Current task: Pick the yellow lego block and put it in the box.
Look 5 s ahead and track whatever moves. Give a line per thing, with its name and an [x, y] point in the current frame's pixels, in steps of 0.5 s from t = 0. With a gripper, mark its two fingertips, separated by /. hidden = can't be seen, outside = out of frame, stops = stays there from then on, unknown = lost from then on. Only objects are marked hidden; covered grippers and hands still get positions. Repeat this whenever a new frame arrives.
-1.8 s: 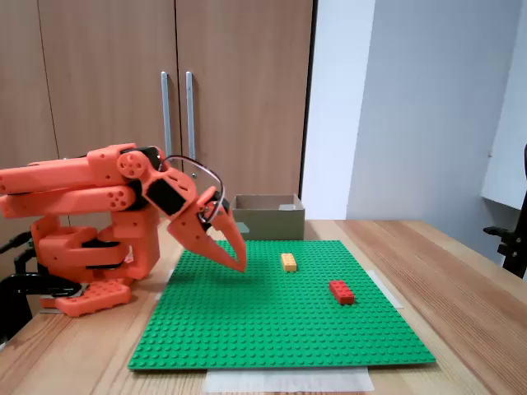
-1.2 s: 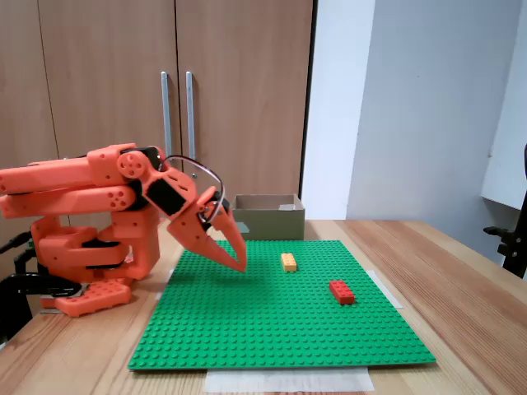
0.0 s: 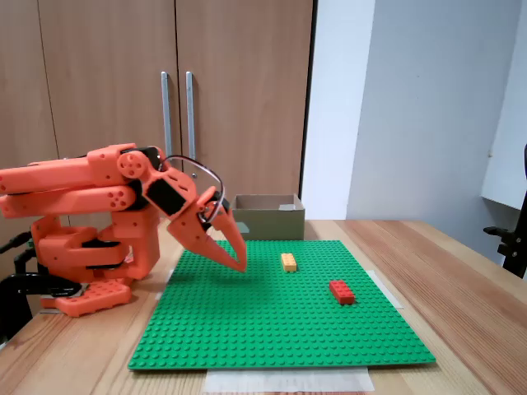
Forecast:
gripper: [242, 275]/[242, 275] [242, 275]/[242, 275] [242, 275]/[242, 275] [242, 275]/[242, 275] [242, 275]/[242, 275] [242, 275]/[242, 275] [244, 273]/[244, 273] [239, 258]/[246, 254] [250, 218]/[264, 214] [266, 214]/[302, 210] [272, 221]/[307, 221]

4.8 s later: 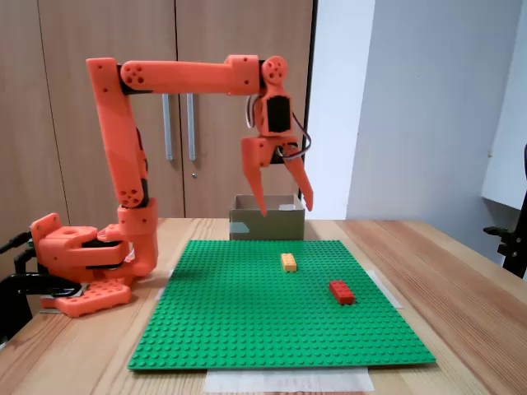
gripper: [268, 217]/[306, 216] [281, 230]/[313, 228] [283, 238]/[313, 237] [284, 251]/[312, 250] [285, 253]/[310, 253] [282, 254]/[304, 254] [272, 253]/[292, 256] [269, 256]/[287, 258] [267, 256]/[284, 259] [264, 259]/[279, 262] [262, 259]/[264, 259]

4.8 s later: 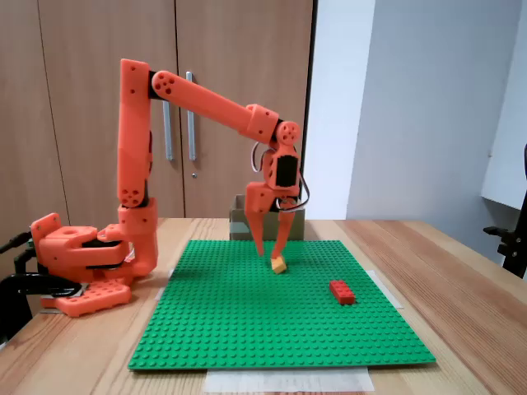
yellow lego block: [278, 264] [282, 264] [282, 264] [282, 264] [282, 264] [282, 264] [282, 264] [282, 264] [283, 264] [291, 255] [295, 210]
gripper: [263, 259]/[271, 261] [264, 257]/[264, 257] [276, 243]/[276, 243] [270, 242]/[270, 242] [268, 242]/[272, 242] [270, 252]/[295, 251] [275, 258]/[299, 257] [274, 268]/[298, 266] [279, 269]/[290, 268] [287, 261]/[295, 260] [292, 217]/[300, 214]

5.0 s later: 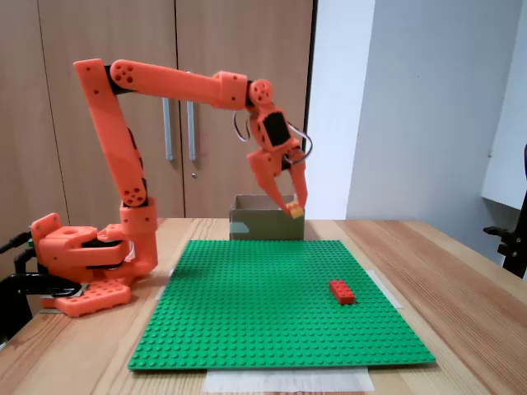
yellow lego block: [295, 210] [278, 167] [270, 172] hidden hidden hidden hidden hidden hidden hidden hidden
gripper: [292, 217]/[300, 214] [276, 166]/[282, 162] [265, 181]/[270, 177] [267, 199]/[272, 196] [263, 215]/[267, 212] [260, 220]/[266, 216] [275, 188]/[280, 181] [303, 150]/[303, 150] [306, 167]/[306, 167] [277, 233]/[277, 233] [262, 262]/[262, 261]

